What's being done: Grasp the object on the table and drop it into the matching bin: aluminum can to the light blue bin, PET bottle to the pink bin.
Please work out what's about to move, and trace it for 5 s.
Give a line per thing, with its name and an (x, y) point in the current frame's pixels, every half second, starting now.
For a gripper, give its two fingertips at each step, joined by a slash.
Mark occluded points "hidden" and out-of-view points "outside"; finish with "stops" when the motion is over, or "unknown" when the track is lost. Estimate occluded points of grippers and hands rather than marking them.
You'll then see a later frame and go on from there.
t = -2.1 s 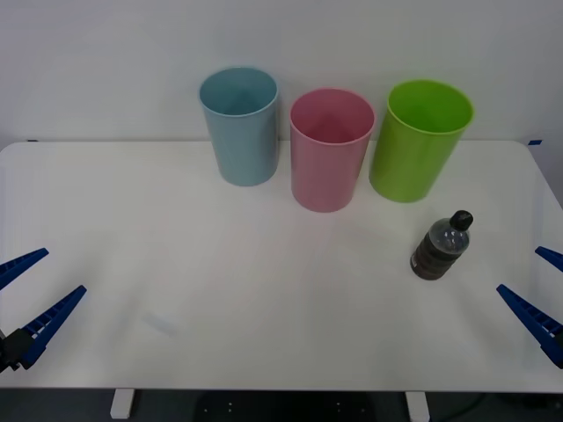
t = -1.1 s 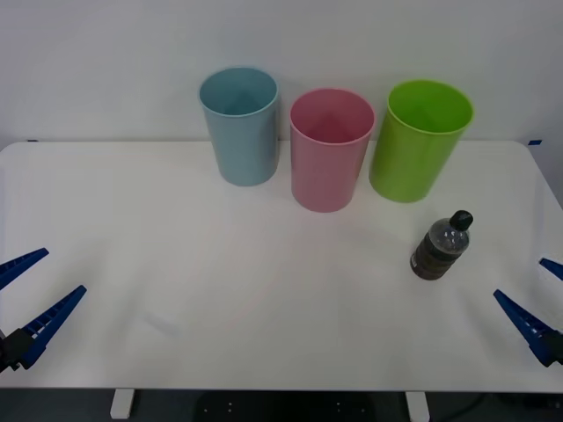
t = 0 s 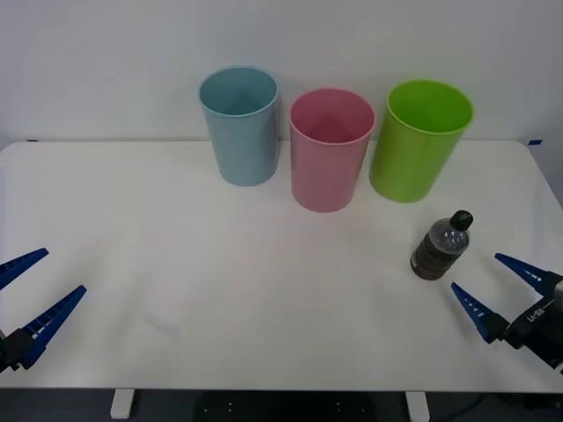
PET bottle with dark drink: (441, 247) (441, 247) (441, 247) (440, 247) (439, 248) (439, 247) (442, 239) (453, 214) (464, 177) (448, 124) (424, 75)
robot's right gripper: (457, 284)/(497, 258) (435, 273)/(473, 248) (421, 265)/(458, 241) (412, 257)/(450, 234) (413, 254)/(447, 234) (426, 246)/(433, 242) (428, 236)/(435, 232) (436, 213)/(443, 209) (444, 175)/(450, 172) (426, 125)/(431, 121) (402, 76)/(408, 71)

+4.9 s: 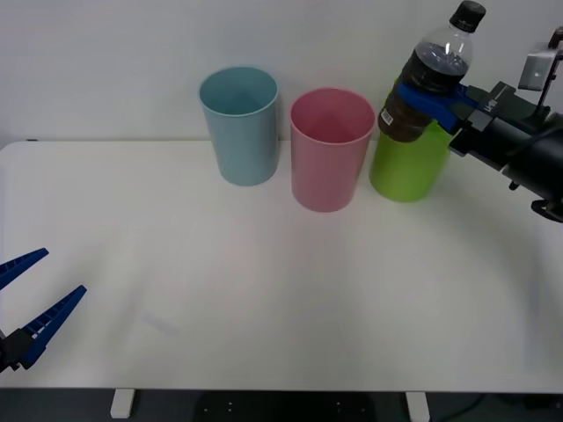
PET bottle with dark drink: (428, 77) (396, 57) (377, 60) (358, 64) (339, 80) (322, 157) stops
robot's right gripper: (406, 80)/(412, 76) (376, 61)/(382, 56) (343, 59)/(349, 55) (329, 63)/(336, 58) (319, 69)/(347, 50) (318, 73)/(355, 49) (340, 86)/(376, 59) (373, 111)/(409, 82) (411, 151)/(448, 116) (447, 207)/(484, 164) (472, 252)/(511, 210)

